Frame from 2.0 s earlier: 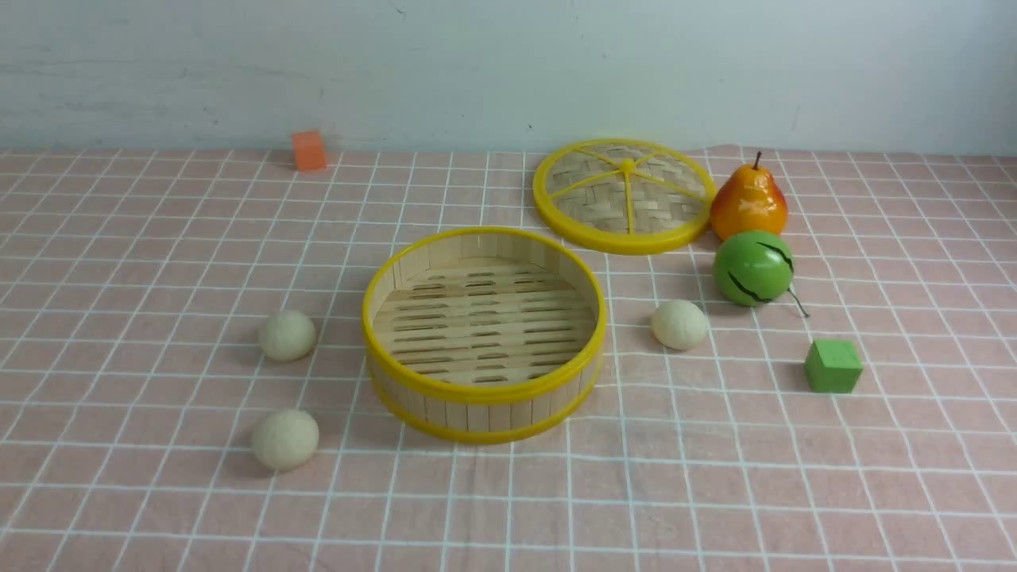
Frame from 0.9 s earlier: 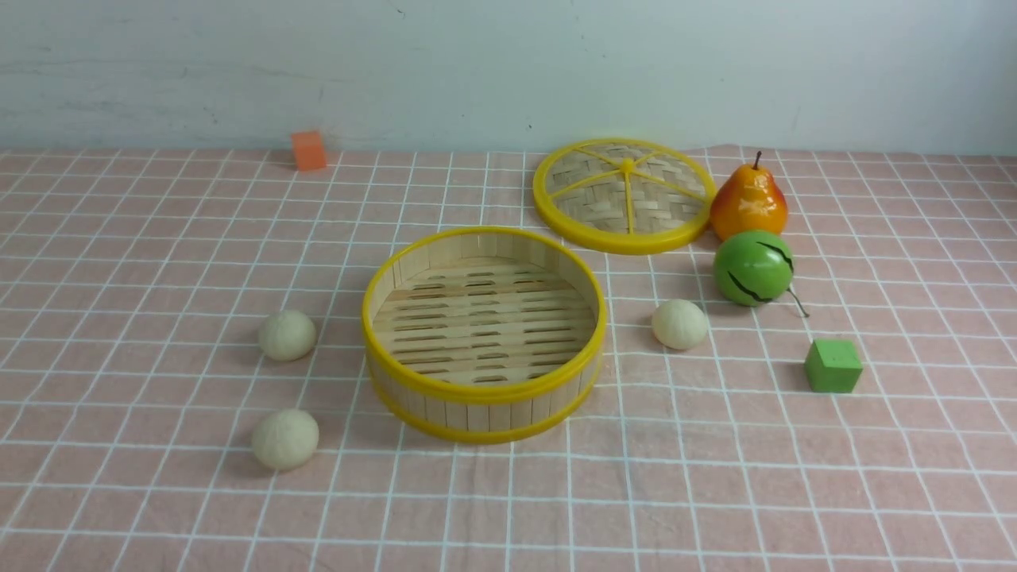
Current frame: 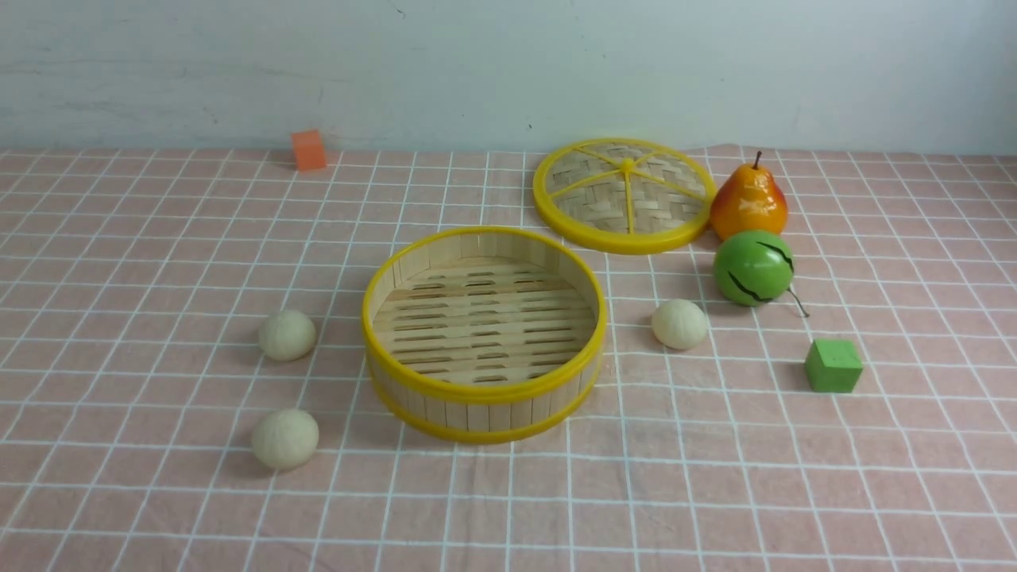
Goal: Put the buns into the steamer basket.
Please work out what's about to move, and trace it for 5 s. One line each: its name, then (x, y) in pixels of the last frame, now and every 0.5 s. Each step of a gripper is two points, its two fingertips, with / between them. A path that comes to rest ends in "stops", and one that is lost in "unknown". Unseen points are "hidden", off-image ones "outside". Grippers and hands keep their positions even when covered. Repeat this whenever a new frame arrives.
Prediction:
white bun: (288, 335) (288, 335) (288, 335) (288, 333) (288, 320) (362, 317) (437, 316) (435, 315) (434, 315) (434, 315) hidden
white bun: (286, 439) (286, 439) (286, 439) (286, 439) (286, 439) (286, 439) (286, 439) (286, 439) (284, 421) (389, 306) (452, 372)
robot's left gripper: outside outside (214, 281)/(214, 281) (272, 275)/(308, 274) (281, 325)/(293, 324) (430, 187)/(430, 187) (398, 272)/(450, 279) (255, 379)/(301, 378) (264, 415)/(291, 414) (413, 253)/(413, 253) (452, 360)/(473, 362)
robot's right gripper: outside outside (989, 443)/(991, 443) (898, 475)/(900, 474) (886, 464)/(889, 463) (882, 456)/(886, 455) (869, 451)/(875, 448) (843, 448)/(851, 446) stops

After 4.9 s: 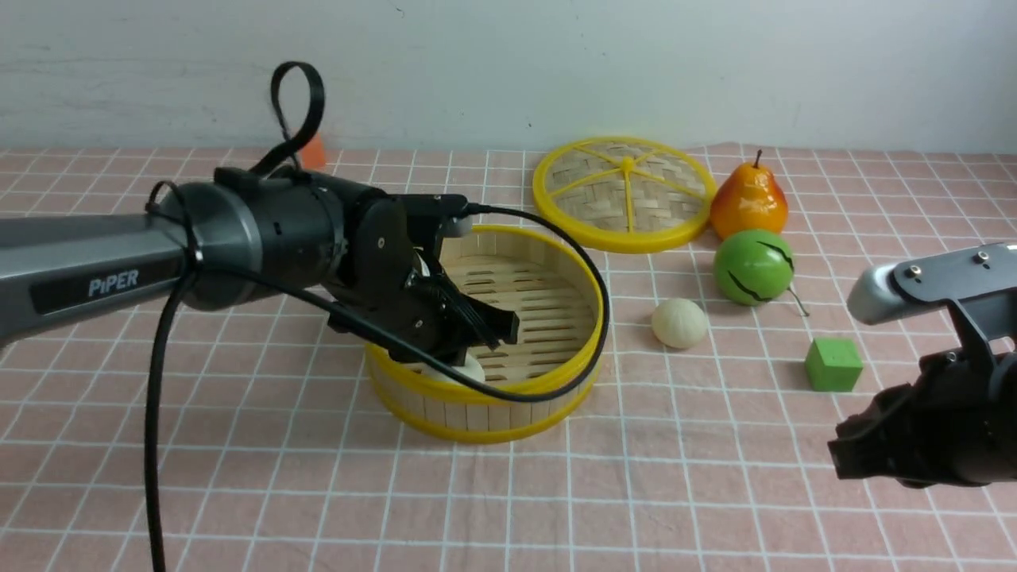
white bun: (453, 372) (450, 373) (450, 373) (450, 373) (450, 373) (451, 372) (462, 360) (472, 357) (477, 367) stops
robot's left gripper: (458, 359)/(466, 360) (395, 213)/(455, 212) (319, 294)/(320, 294) (356, 333)/(356, 333) (452, 306)/(454, 306) (454, 340)/(489, 346) (475, 345)/(475, 345) (483, 301)/(483, 301) (444, 368)/(489, 369) (411, 335)/(480, 340) (366, 334)/(373, 335)
robot's right gripper: (839, 439)/(849, 436) (789, 312)/(821, 310) (642, 368)/(671, 361) outside/(654, 553) outside/(701, 566) outside (661, 535)/(693, 521) (660, 457)/(691, 441) (749, 395)/(784, 384) (730, 349)/(763, 336) (681, 303)/(722, 293)

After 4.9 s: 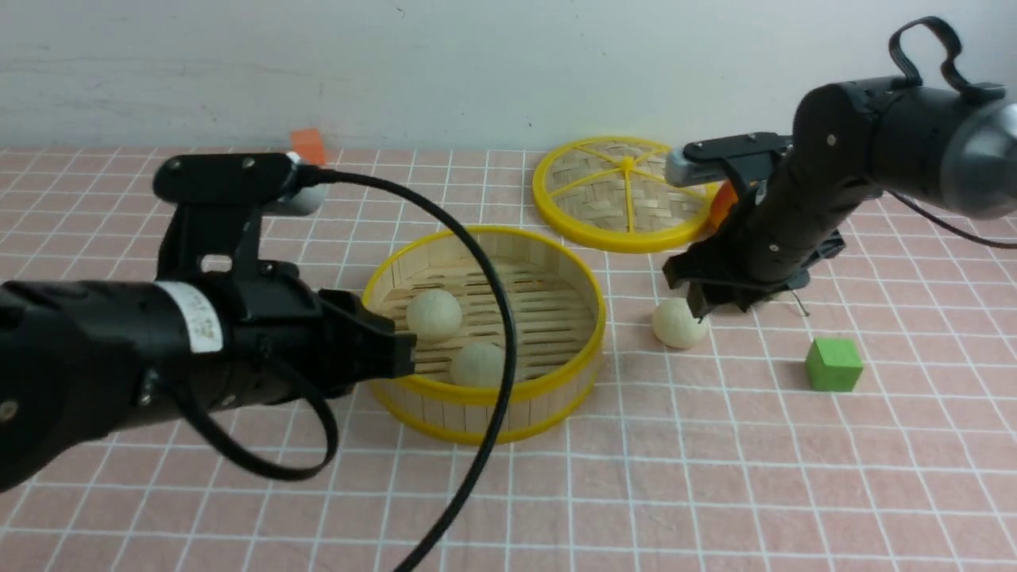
white bun: (680, 324) (615, 277) (550, 230) (537, 256) (523, 281) (510, 307) stops
robot's left gripper: (367, 335)/(393, 337) (303, 310)/(303, 310) (246, 376)/(246, 376) (228, 328)/(229, 328) (239, 358)/(239, 358) (238, 365)/(238, 365) (238, 365)/(239, 365) (237, 367)/(239, 367) (243, 376)/(246, 377) (254, 388)/(259, 389) (98, 475)/(103, 476)
robot's right gripper: (692, 308)/(735, 300) (687, 325)/(697, 321) (552, 221)/(555, 219) (508, 325)/(543, 300) (622, 89)/(699, 50) (979, 344)/(1000, 334) (872, 570)/(872, 570) outside outside stops

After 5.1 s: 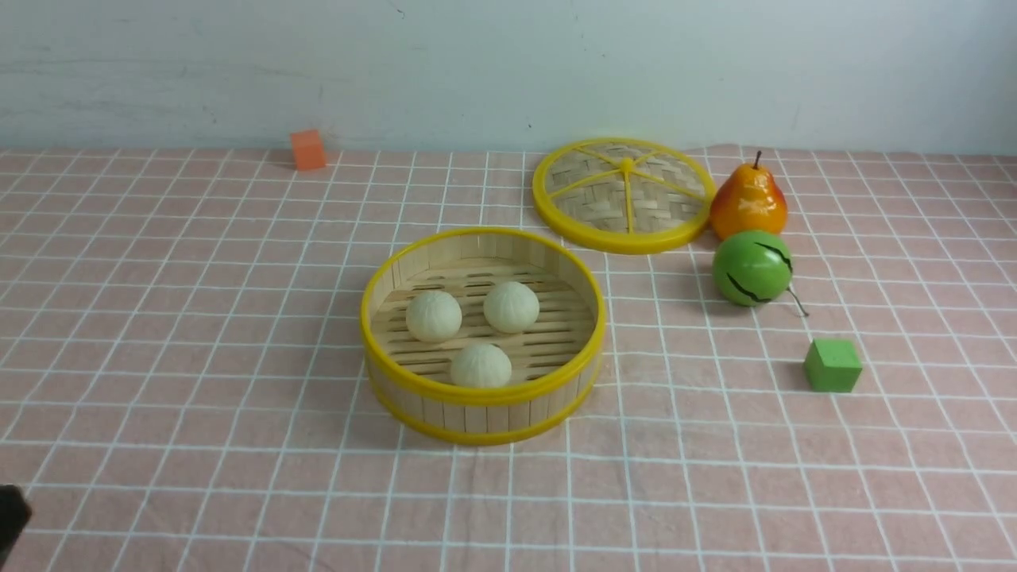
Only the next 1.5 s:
robot's left gripper: (18, 506)/(19, 506) outside stops

